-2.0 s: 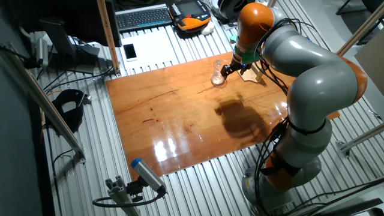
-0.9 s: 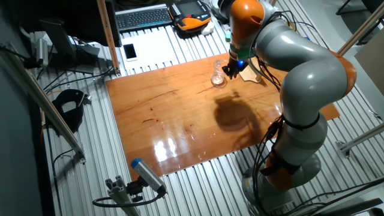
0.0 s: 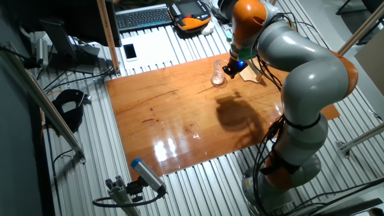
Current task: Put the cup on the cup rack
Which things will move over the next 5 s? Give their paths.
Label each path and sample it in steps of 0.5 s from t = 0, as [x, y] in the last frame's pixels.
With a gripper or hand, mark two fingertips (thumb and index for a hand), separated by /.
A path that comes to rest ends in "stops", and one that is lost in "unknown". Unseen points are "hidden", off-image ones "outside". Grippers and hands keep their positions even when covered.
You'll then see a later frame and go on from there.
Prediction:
clear glass cup: [220, 73] [220, 73] [227, 81] [229, 85] stops
robot gripper: [232, 78]/[233, 77] [233, 78]/[234, 77] [229, 77]/[230, 77] [227, 78]/[228, 77] [227, 78]/[228, 77] [229, 77]/[231, 77] [231, 77]/[232, 78] [229, 78]/[231, 78] [227, 78]/[230, 79] [224, 77]/[229, 79] [222, 76]/[229, 79]
human hand: outside [203, 44]/[205, 52] [221, 66]/[220, 74] [219, 68]/[218, 76] [190, 51]/[190, 59] outside outside outside outside outside outside

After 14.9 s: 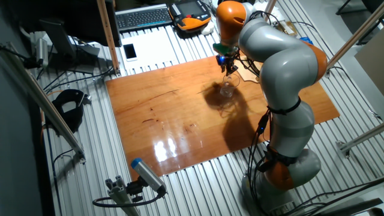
clear glass cup: [229, 85] [229, 85] [229, 85] [229, 85] [229, 85] [229, 85] [229, 85] [229, 85] [229, 84] [229, 81] [231, 74]
robot gripper: [223, 72]/[229, 76] [223, 73]/[229, 77] [221, 74]/[227, 77] [220, 74]/[227, 77] [221, 75]/[226, 77] [223, 76]/[225, 77] [223, 76]/[225, 78] [223, 77]/[225, 78] [223, 77]/[225, 78] [225, 74]/[227, 75] [228, 66]/[230, 68]

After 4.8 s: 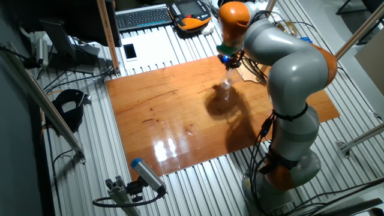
clear glass cup: [230, 77] [232, 69] [232, 63] stops
robot gripper: [227, 70]/[229, 71] [230, 61]/[231, 63] [231, 56]/[233, 57] stops

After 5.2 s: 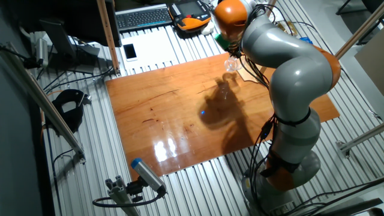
clear glass cup: [233, 62] [233, 62] [233, 61] [235, 59] [236, 56] [237, 53] [239, 52] [240, 51] stops
robot gripper: [232, 55]/[233, 56] [232, 55]/[233, 56] [230, 54]/[232, 55] [233, 52]/[235, 53] [234, 48]/[236, 49] [235, 45]/[236, 46] [237, 43]/[239, 44] [238, 43]/[240, 44] [240, 43]/[242, 44] stops

